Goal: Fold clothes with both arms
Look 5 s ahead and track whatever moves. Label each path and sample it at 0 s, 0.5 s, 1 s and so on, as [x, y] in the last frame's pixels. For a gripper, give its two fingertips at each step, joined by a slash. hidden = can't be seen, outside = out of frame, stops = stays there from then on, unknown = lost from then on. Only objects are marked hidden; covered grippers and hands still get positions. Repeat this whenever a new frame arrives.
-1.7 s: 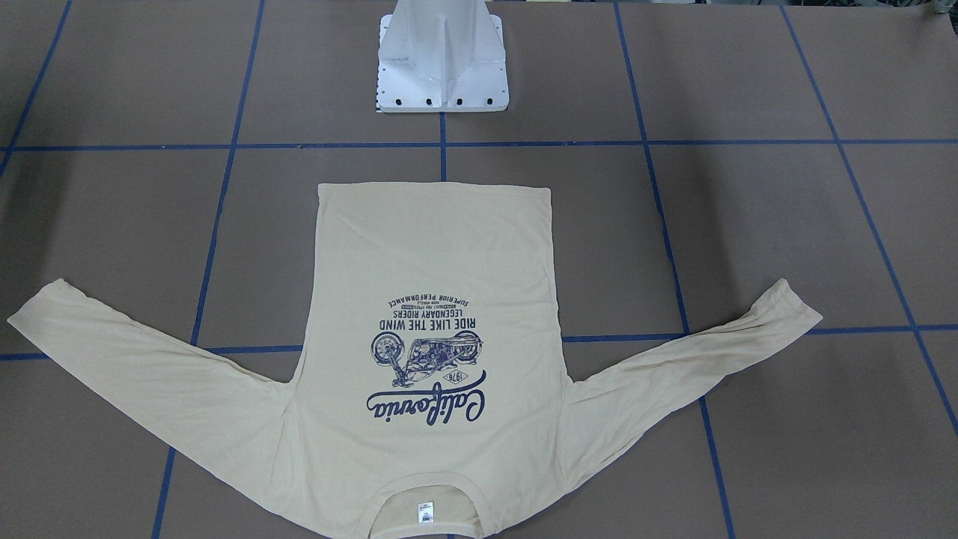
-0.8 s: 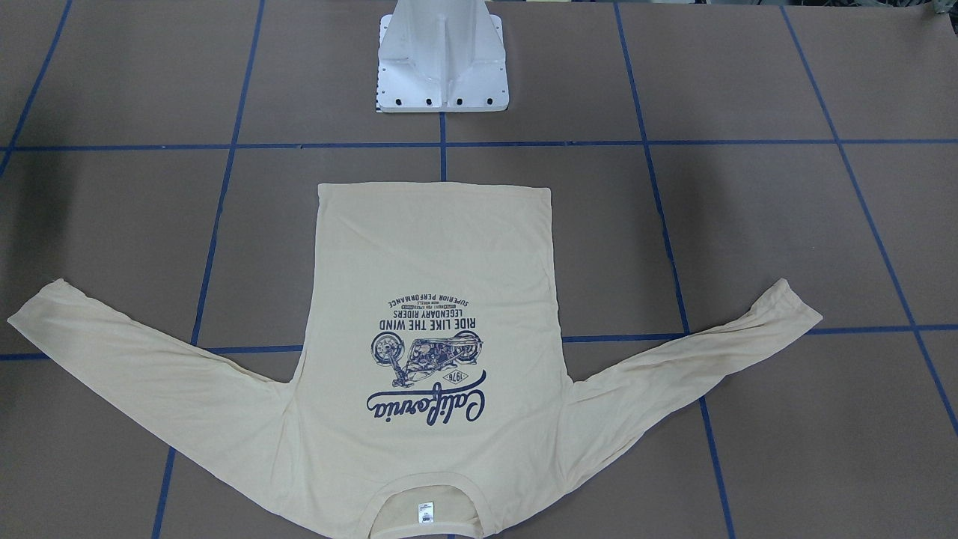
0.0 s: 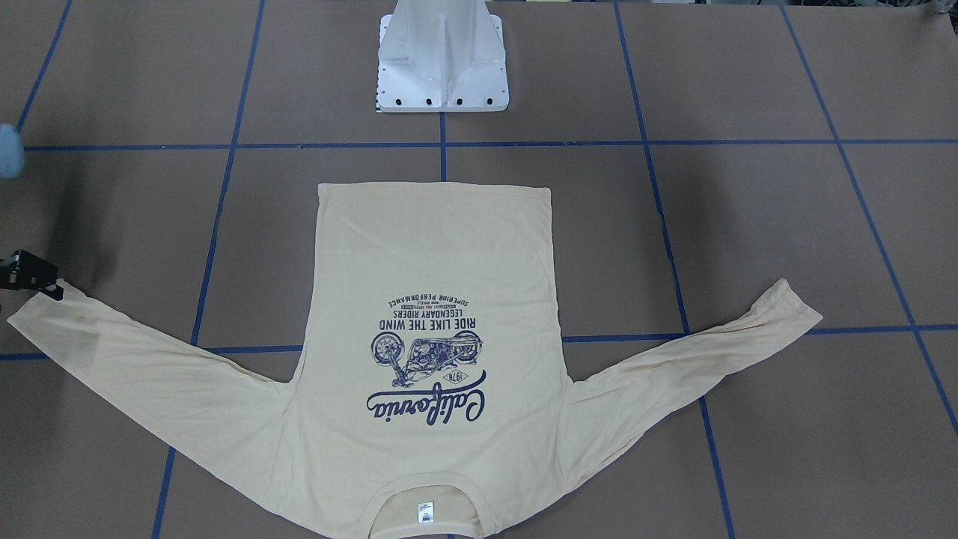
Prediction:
cream long-sleeve shirt: [419, 373] [419, 373] [419, 373] [419, 373] [419, 373] [422, 373] [428, 374] [438, 374] [453, 373] [462, 373] [463, 373]
robot's right gripper: [61, 297]/[4, 312] [69, 296]/[14, 311] [66, 296]/[15, 309] [62, 299]/[19, 309] [54, 302]/[31, 308] [42, 306]/[41, 306] [68, 314]/[67, 315] [141, 348]/[140, 348] [248, 365]/[246, 366] [349, 346]/[347, 347] [429, 355]/[427, 356]

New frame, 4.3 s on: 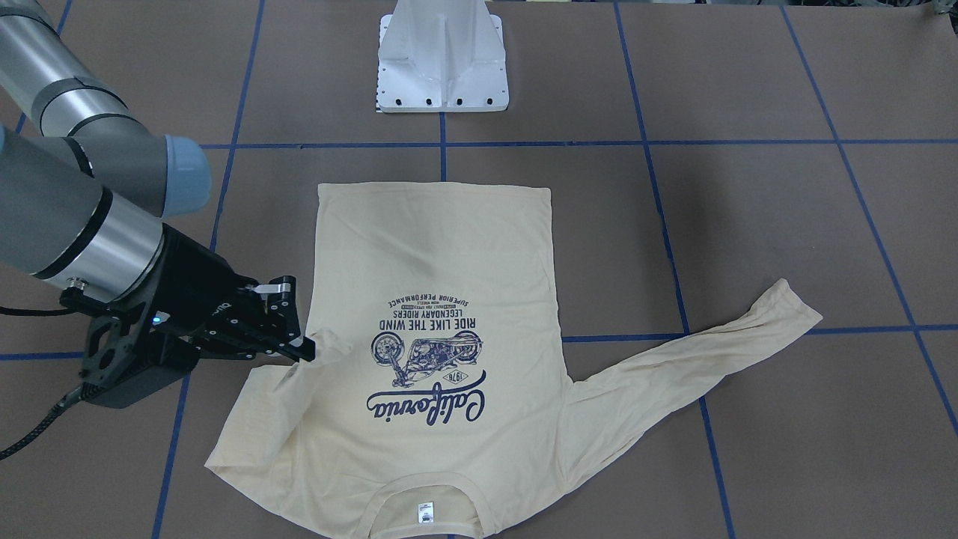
robot's left gripper: outside outside outside outside outside outside outside outside outside/[936, 343] [879, 320]/[824, 325] [828, 280]/[780, 288]
robot's right gripper: [308, 355]/[307, 356] [403, 347]/[401, 348] [463, 373]/[461, 374] [491, 370]/[489, 370] [504, 356]/[502, 357] [513, 372]/[511, 373] [524, 387]/[509, 392] [555, 376]/[494, 396] [535, 376]/[467, 388] [442, 351]/[373, 350] [305, 308]/[231, 305]

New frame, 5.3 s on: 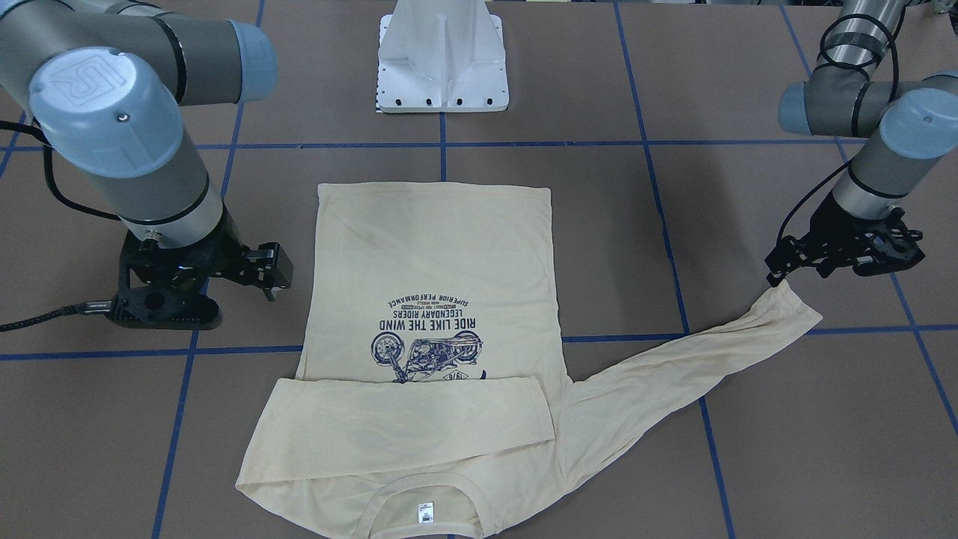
robot's left gripper: [815, 274]/[769, 282] [813, 276]/[767, 285] [815, 280]/[770, 290] [819, 293]/[776, 303] [819, 296]/[780, 303] [821, 298]/[783, 304] [827, 301]/[787, 303] [828, 307]/[787, 307] [835, 311]/[794, 311] stops
robot's right gripper: [265, 292]/[189, 289] [249, 289]/[173, 286] [249, 286]/[174, 281] stops

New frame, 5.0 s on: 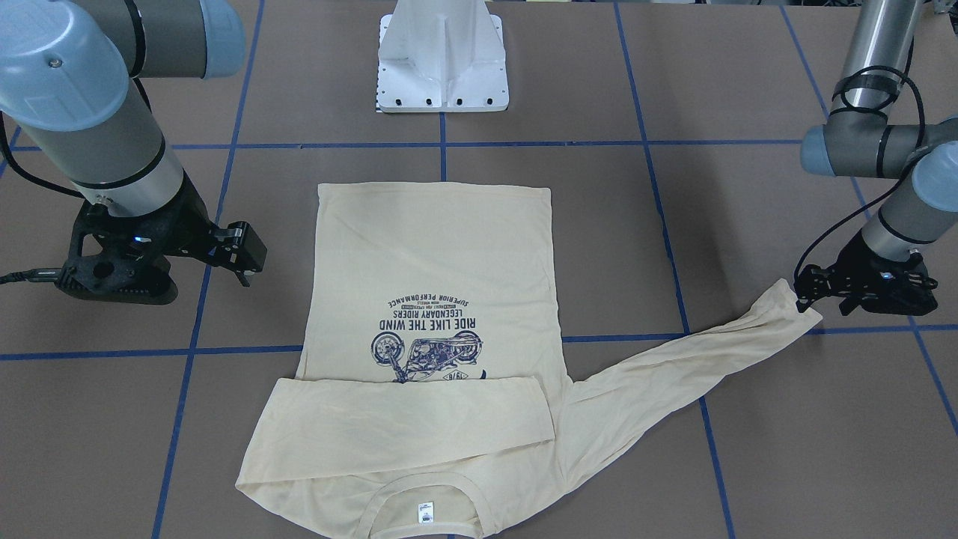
robot's left gripper: [840, 311]/[799, 308] [836, 313]/[795, 310] [835, 315]/[794, 312] [835, 317]/[794, 314] [835, 318]/[794, 315] [834, 319]/[793, 316] [828, 319]/[794, 316] [826, 320]/[792, 317] [823, 319]/[788, 316] [817, 318]/[787, 315] [795, 313]/[791, 313]
robot's right gripper: [248, 279]/[171, 274] [244, 281]/[167, 275] [240, 282]/[163, 276] [240, 282]/[163, 276] [238, 282]/[161, 277] [233, 284]/[155, 278] [230, 285]/[152, 279] [228, 286]/[150, 279] stops

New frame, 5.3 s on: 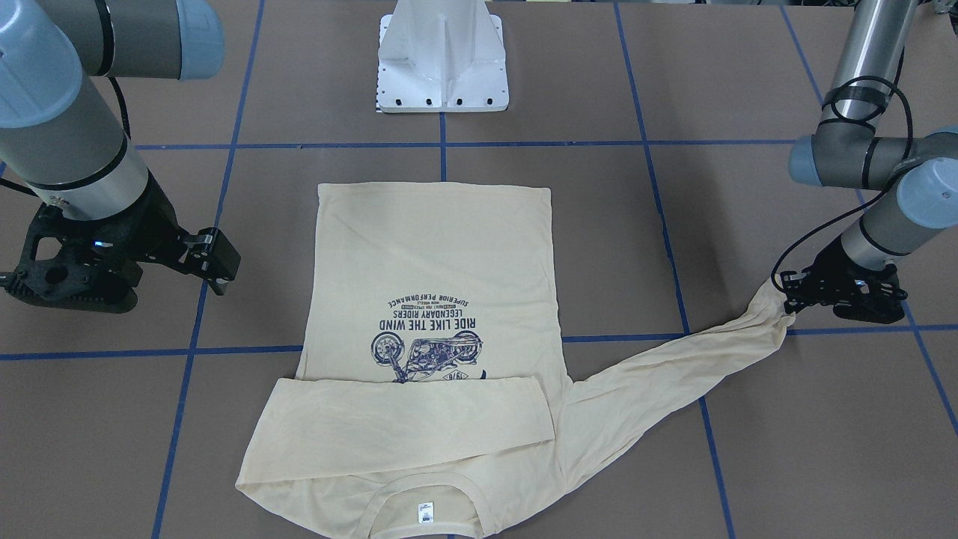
cream long-sleeve shirt: [464, 373] [459, 373] [454, 373] [447, 372] [438, 371] [433, 371] stops
robot's left gripper: [784, 308]/[783, 307] [760, 300]/[759, 300] [725, 321]/[724, 321] [624, 305]/[623, 305] [489, 281]/[487, 280] [457, 342]/[455, 342] [414, 339]/[412, 339] [362, 318]/[360, 318] [347, 324]/[336, 319] [367, 331]/[316, 309] [448, 318]/[397, 294]
robot's right gripper: [221, 288]/[143, 281] [216, 288]/[138, 280] [204, 285]/[126, 277] [194, 281]/[116, 272] [186, 283]/[109, 273] [180, 283]/[105, 273] [178, 285]/[103, 274] [175, 286]/[100, 275] [176, 286]/[102, 275] [185, 286]/[112, 278] [239, 254]/[172, 254]

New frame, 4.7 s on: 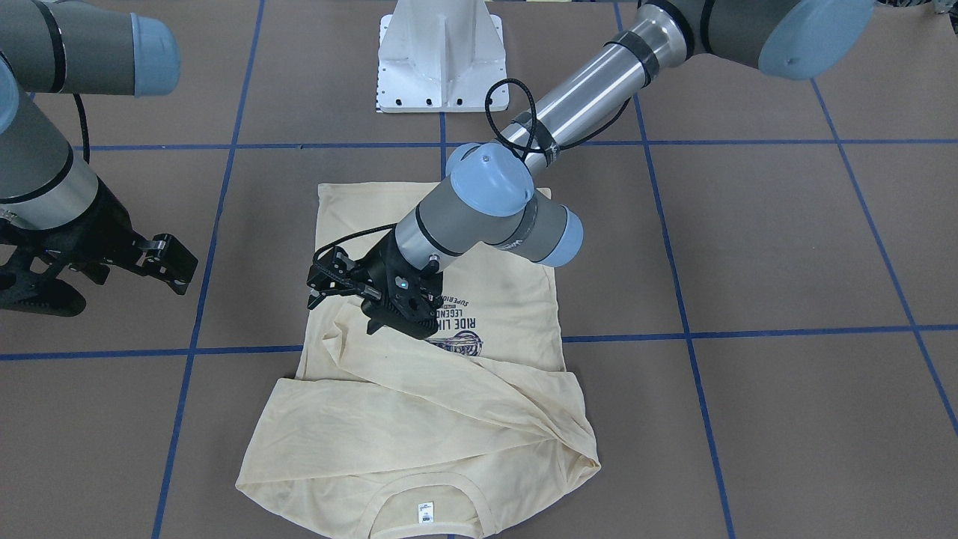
robot's left gripper: [391, 332]/[337, 308] [498, 305]/[450, 281] [585, 256]/[538, 238] [588, 229]/[540, 209] [588, 230]/[540, 210] [587, 233]/[538, 214] [584, 232]/[536, 214] [584, 233]/[536, 214] [591, 231]/[543, 219] [561, 197]/[516, 192] [565, 187]/[524, 180]
robot's right gripper: [201, 279]/[129, 274] [271, 233]/[208, 234] [319, 208]/[265, 212] [346, 191]/[297, 196] [354, 184]/[309, 189] [352, 188]/[311, 191] [339, 191]/[321, 192] [334, 187]/[333, 187] stops

